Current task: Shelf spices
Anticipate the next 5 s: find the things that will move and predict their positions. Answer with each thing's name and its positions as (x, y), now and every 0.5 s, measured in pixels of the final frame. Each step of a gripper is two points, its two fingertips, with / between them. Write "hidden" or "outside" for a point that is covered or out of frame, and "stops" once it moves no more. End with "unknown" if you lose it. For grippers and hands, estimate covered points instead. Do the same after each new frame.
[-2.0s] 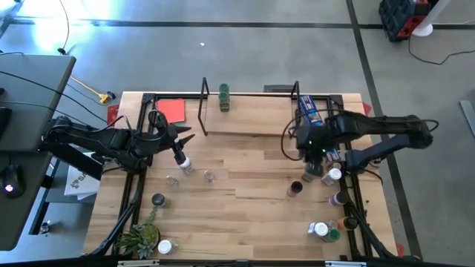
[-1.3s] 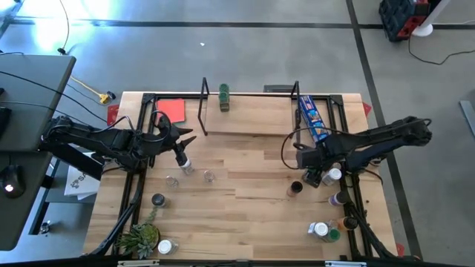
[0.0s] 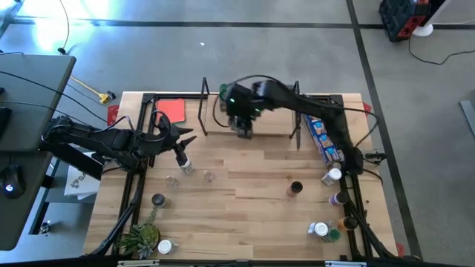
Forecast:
robot's right gripper: (238, 126)/(240, 117) (227, 125)/(227, 116) (224, 122)/(225, 112) (221, 114)/(222, 103) (216, 131)/(215, 123) (219, 128)/(219, 127) (223, 122)/(223, 121) (218, 121)/(218, 120) (210, 113)/(210, 112) stops

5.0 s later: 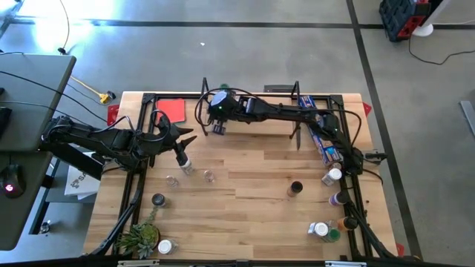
robot's left gripper: (194, 130)/(197, 136) (207, 119)/(209, 122) (219, 112)/(220, 112) (221, 107)/(221, 107) (211, 110)/(211, 110) (208, 133)/(208, 133) (211, 158)/(211, 158) (213, 170)/(213, 170) (213, 174)/(213, 174) stops
robot's right gripper: (212, 111)/(212, 110) (242, 123)/(242, 122) (263, 131)/(263, 130) (265, 127)/(265, 126) (263, 134)/(264, 133) (280, 182)/(280, 180) (323, 226)/(321, 216) (338, 235)/(338, 221) (338, 245)/(338, 230) (331, 242)/(332, 228) (332, 236)/(335, 226)

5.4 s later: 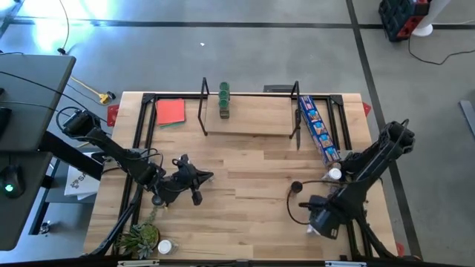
green-lidded spice jar: hidden hidden hidden (224, 170) (224, 170) (224, 172) (224, 172) (224, 171) (226, 156) (225, 133) (225, 122)
robot's left gripper: (213, 175)/(213, 175) (214, 175)/(214, 175) (213, 181)/(213, 181) (207, 190)/(207, 190) (207, 188)/(207, 188) (222, 169)/(222, 179) (227, 164)/(224, 180) (227, 163)/(225, 178) (228, 158)/(229, 168) (225, 119)/(228, 128) (226, 114)/(229, 123)
robot's right gripper: (330, 221)/(332, 211) (293, 217)/(295, 207) (244, 206)/(242, 196) (230, 182)/(227, 168) (242, 183)/(239, 169) (268, 202)/(271, 188) (262, 201)/(266, 188) stops

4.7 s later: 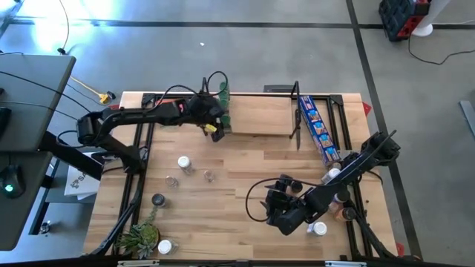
robot's left gripper: (226, 118)/(229, 126) (226, 114)/(229, 123) (224, 112)/(228, 121) (223, 108)/(227, 120) (224, 111)/(227, 123) (225, 127)/(226, 132) (224, 124)/(225, 127) (223, 131)/(224, 135) (214, 162)/(215, 166) (213, 174)/(215, 178) (214, 174)/(215, 178)
robot's right gripper: (260, 201)/(265, 187) (260, 201)/(264, 187) (260, 201)/(264, 187) (260, 201)/(264, 187) (260, 201)/(264, 188) (259, 201)/(264, 187) (259, 201)/(264, 187) (262, 204)/(266, 190) (297, 206)/(296, 191) (292, 196)/(294, 183) (278, 191)/(280, 182)

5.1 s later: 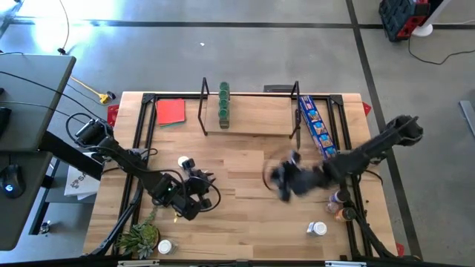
robot's left gripper: (214, 174)/(215, 178) (211, 169)/(213, 173) (208, 156)/(209, 160) (207, 161)/(208, 166) stops
robot's right gripper: (268, 178)/(271, 168) (242, 99)/(246, 92) (233, 92)/(236, 85) (236, 93)/(240, 87) (236, 93)/(240, 86) (236, 94)/(240, 87) (234, 90)/(238, 82) (236, 94)/(240, 86) stops

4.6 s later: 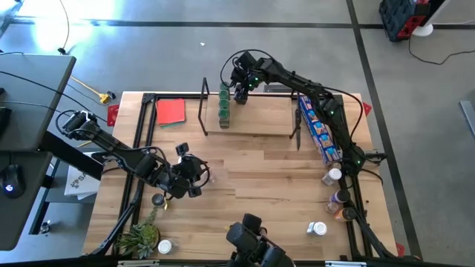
black-lidded herb jar: (160, 201) (160, 201) (160, 201) hidden (160, 201) (160, 201) (160, 201) (182, 201) (233, 173) hidden hidden
robot's left gripper: (208, 163)/(209, 167) (208, 163)/(209, 167) (207, 168)/(208, 173) (169, 204)/(169, 208) (144, 202)/(147, 209) (158, 187)/(160, 202) (162, 189)/(164, 201) (174, 193)/(175, 203) (236, 160)/(235, 171) (245, 154)/(244, 165) (246, 153)/(244, 166)
robot's right gripper: (235, 95)/(239, 87) (234, 94)/(238, 84) (240, 82)/(245, 70) (253, 133)/(253, 119) (265, 179)/(266, 162) (267, 187)/(269, 171) (267, 186)/(269, 170) (276, 193)/(277, 176) (280, 190)/(283, 173) (286, 194)/(288, 178) (286, 192)/(289, 177)

